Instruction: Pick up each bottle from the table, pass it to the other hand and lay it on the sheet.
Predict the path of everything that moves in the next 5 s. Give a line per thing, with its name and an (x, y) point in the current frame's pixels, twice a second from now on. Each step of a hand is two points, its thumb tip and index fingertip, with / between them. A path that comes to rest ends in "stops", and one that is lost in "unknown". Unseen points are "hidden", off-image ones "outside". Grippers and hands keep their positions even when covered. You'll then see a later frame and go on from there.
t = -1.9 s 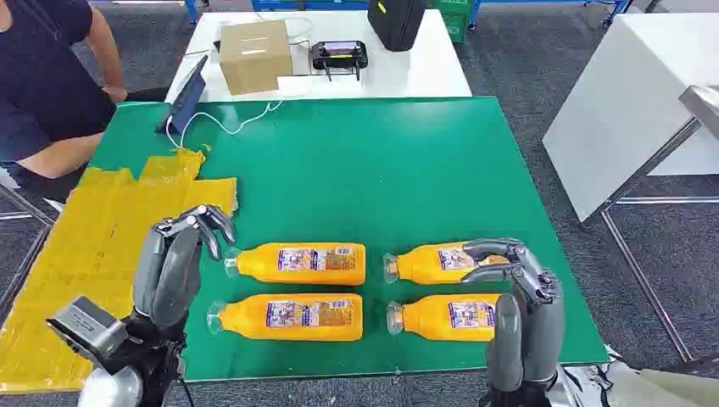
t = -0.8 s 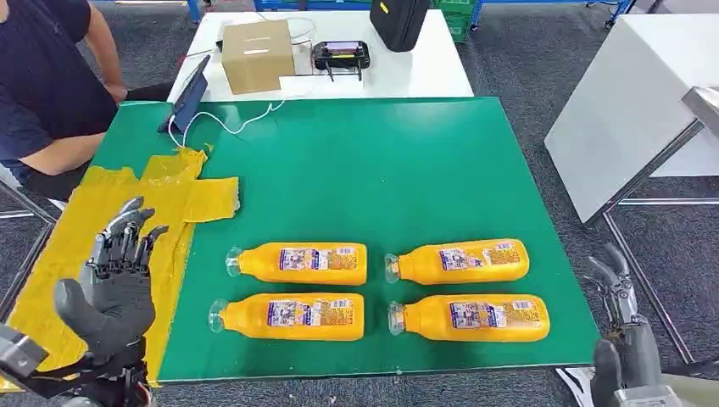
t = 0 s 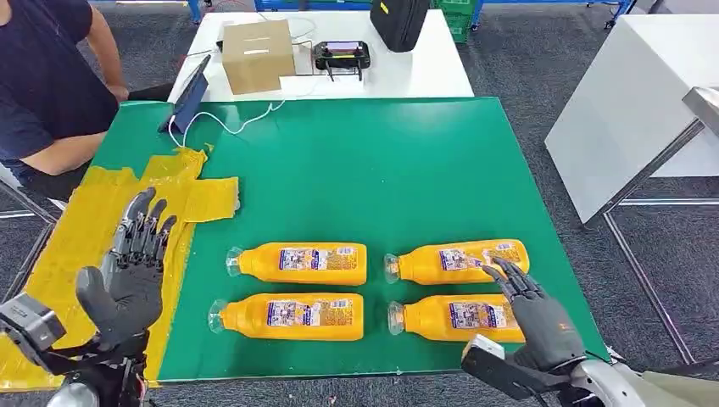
orange juice bottle: (472, 318) (472, 318) (472, 318) (481, 327) (474, 316) (443, 234) (381, 214) (319, 195) (287, 190) (275, 197) (270, 200)
left robot hand: (88, 270)/(151, 190) (102, 255)/(166, 181) (106, 247)/(171, 177) (109, 225)/(174, 161) (104, 235)/(173, 175) (121, 262)/(183, 203) (185, 229)/(211, 169) (248, 196)/(238, 135) (275, 186)/(252, 131) (277, 190)/(257, 148) (281, 194)/(259, 155)
right robot hand: (481, 341)/(483, 268) (470, 330)/(477, 270) (482, 346)/(476, 291) (501, 359)/(495, 307) (494, 351)/(491, 302) (439, 290)/(470, 234) (393, 264)/(409, 203) (347, 239)/(348, 173) (321, 232)/(316, 165) (308, 238)/(304, 172) (302, 241)/(301, 172)

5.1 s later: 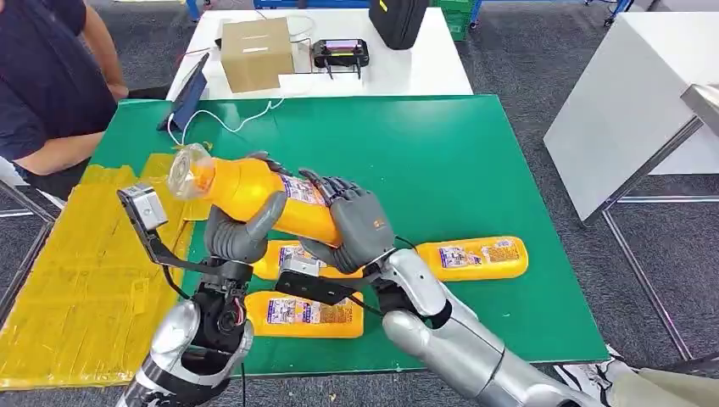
orange juice bottle: (271, 200) (246, 202) (202, 188) (207, 193) (208, 200) (202, 214) (194, 225) (209, 241) (219, 244) (219, 244) (143, 234)
left robot hand: (282, 195)/(259, 155) (285, 219)/(254, 156) (233, 225)/(244, 169) (233, 226)/(247, 176) (231, 228)/(246, 182) (222, 237)/(237, 195) (218, 246)/(234, 203) (219, 250)/(239, 201) (220, 248)/(243, 199) (211, 203)/(273, 146) (208, 196)/(283, 121)
right robot hand: (301, 241)/(301, 171) (343, 287)/(364, 214) (331, 283)/(346, 221) (308, 297)/(306, 238) (290, 307)/(282, 247) (292, 307)/(285, 253) (301, 315)/(300, 257) (306, 319)/(297, 262) (301, 332)/(289, 278) (315, 333)/(313, 281) (320, 333)/(312, 286)
human hand on the left: outside outside outside outside outside outside outside outside (70, 74)/(90, 70) (164, 215)/(152, 237) (97, 205)/(86, 237)

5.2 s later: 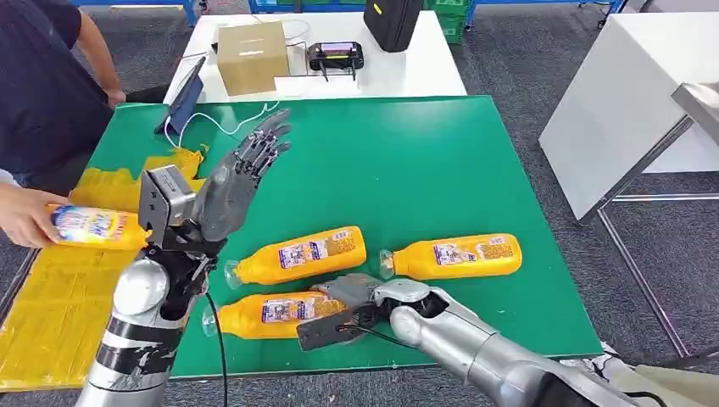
orange juice bottle: (112, 229) (9, 168) (123, 128) (146, 124) stops
orange juice bottle: (284, 315) (272, 310) (298, 274) (307, 264) (313, 253) (305, 235) (269, 224) (239, 224) (238, 228) (243, 222) (214, 215)
left robot hand: (207, 193)/(286, 111) (178, 139)/(221, 79) (51, 170)/(75, 109) (144, 214)/(153, 163) (235, 259)/(231, 197) (244, 281)/(233, 195) (240, 263)/(230, 179) (256, 249)/(246, 166) (271, 250)/(254, 186) (278, 243)/(251, 184) (239, 238)/(233, 183)
right robot hand: (322, 333)/(311, 288) (324, 342)/(304, 287) (327, 339)/(337, 270) (332, 340)/(349, 262) (339, 334)/(358, 251) (335, 315)/(353, 232) (315, 291)/(320, 211) (299, 279)/(288, 202) (294, 281)/(277, 207) (306, 300)/(306, 225) (319, 315)/(326, 236)
human hand on the left: (70, 201)/(60, 237) (27, 142)/(65, 177) (125, 143)/(147, 170) (139, 129)/(155, 146) (130, 117)/(142, 128) stops

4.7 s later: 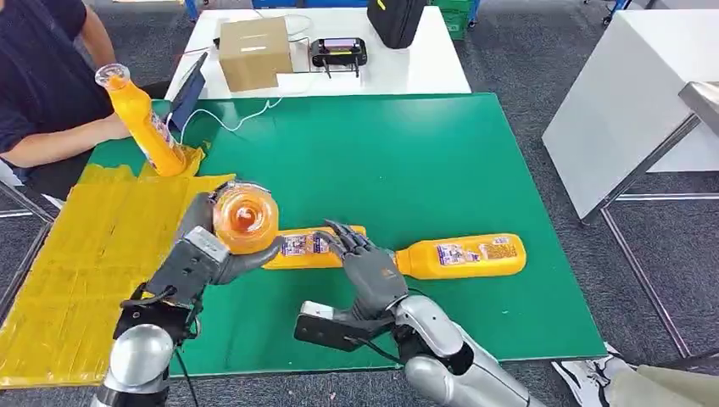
orange juice bottle: (245, 219) (193, 212) (211, 233) (236, 210) (236, 203) (212, 188) (177, 165) (126, 129) (110, 126) (113, 132) (111, 133)
orange juice bottle: (301, 247) (301, 247) (301, 247) (301, 247) (301, 247) (301, 247) (301, 247) (299, 246) (295, 252) (292, 258) (292, 259)
left robot hand: (281, 241)/(249, 183) (211, 236)/(221, 183) (220, 250)/(233, 206) (228, 246)/(242, 189) (233, 235)/(254, 184) (200, 214)/(251, 158) (170, 209)/(246, 143) (145, 227)/(236, 147) (136, 231)/(239, 144) (138, 228)/(244, 139) (137, 211)/(255, 121)
right robot hand: (311, 308)/(317, 233) (324, 319)/(331, 238) (318, 314)/(327, 233) (324, 308)/(334, 232) (329, 300)/(345, 228) (329, 284)/(343, 223) (328, 277)/(339, 223) (325, 284)/(333, 230) (328, 288)/(324, 238) (328, 292)/(322, 242) (326, 291)/(320, 243)
human hand on the left: (130, 117)/(142, 128) (130, 117)/(142, 128) (130, 117)/(142, 128) (130, 117)/(142, 128) (90, 133)/(102, 146) (126, 166)/(138, 179) (143, 178)/(156, 191) (130, 158)/(148, 169) (116, 155)/(137, 169) (150, 192)/(162, 207) (160, 197)/(169, 218)

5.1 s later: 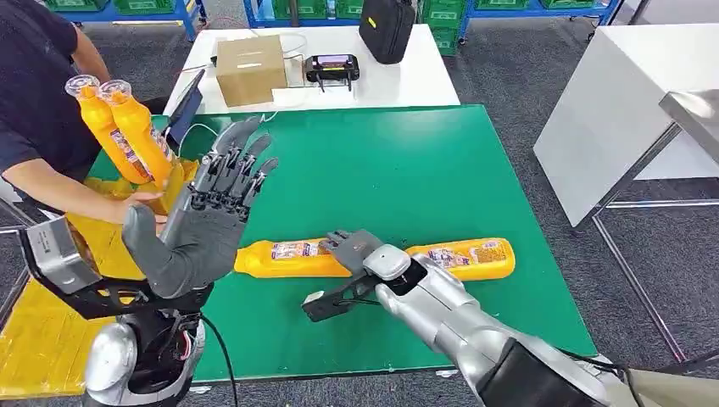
orange juice bottle: (292, 259) (296, 260) (299, 262) (297, 263) (288, 268) (284, 271) (284, 296) (283, 308) (288, 287) (292, 266) (307, 241)
orange juice bottle: (453, 261) (453, 261) (453, 261) (453, 261) (453, 261) (453, 261) (453, 261) (453, 261) (456, 261) (458, 261) (469, 257)
left robot hand: (137, 207)/(257, 117) (137, 212)/(257, 119) (137, 217)/(257, 122) (143, 214)/(268, 126) (133, 207)/(266, 114) (128, 202)/(265, 105) (145, 205)/(275, 110) (152, 187)/(270, 103) (94, 175)/(195, 89) (36, 164)/(120, 74) (53, 161)/(126, 96)
right robot hand: (326, 291)/(320, 243) (324, 289)/(329, 240) (323, 286)/(339, 237) (323, 287)/(335, 241) (326, 290)/(327, 244) (330, 292)/(321, 246) (352, 319)/(324, 265) (351, 317)/(328, 264) (340, 313)/(334, 259) (330, 308)/(340, 254) (341, 296)/(356, 242)
human hand on the left: (161, 196)/(169, 218) (134, 189)/(142, 208) (107, 182)/(115, 198) (101, 172)/(110, 182) outside outside outside outside outside outside outside

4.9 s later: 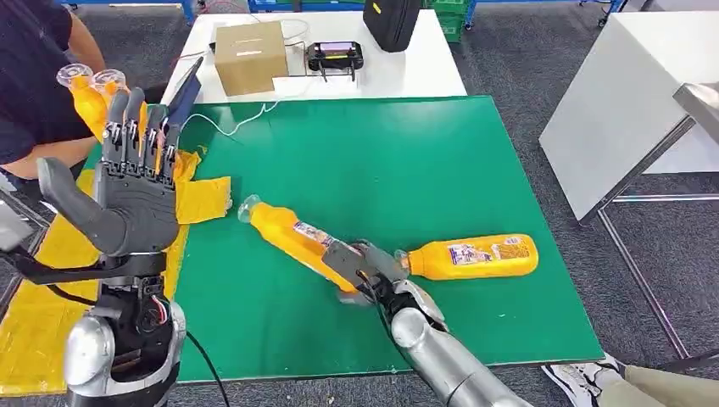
orange juice bottle: (306, 244) (313, 232) (316, 206) (301, 199) (289, 193) (275, 200) (233, 231) (231, 237) (229, 243) (207, 247) (196, 264)
left robot hand: (46, 161)/(121, 92) (79, 161)/(144, 109) (135, 180)/(207, 143) (185, 208)/(212, 150) (228, 232)/(216, 157) (240, 235)/(217, 159) (250, 235)/(228, 164) (250, 244)/(230, 182) (263, 260)/(240, 200) (225, 278)/(235, 212) (210, 297)/(229, 237)
right robot hand: (340, 298)/(354, 243) (342, 290)/(364, 237) (336, 272)/(370, 215) (324, 270)/(360, 205) (314, 267)/(351, 197) (306, 271)/(336, 201) (287, 293)/(295, 226) (286, 300)/(295, 229) (306, 311)/(321, 232) (343, 329)/(367, 239) (375, 325)/(407, 233)
human hand on the left: outside outside outside outside outside outside outside outside (105, 231)/(104, 250) (112, 194)/(110, 208) (109, 157)/(114, 168)

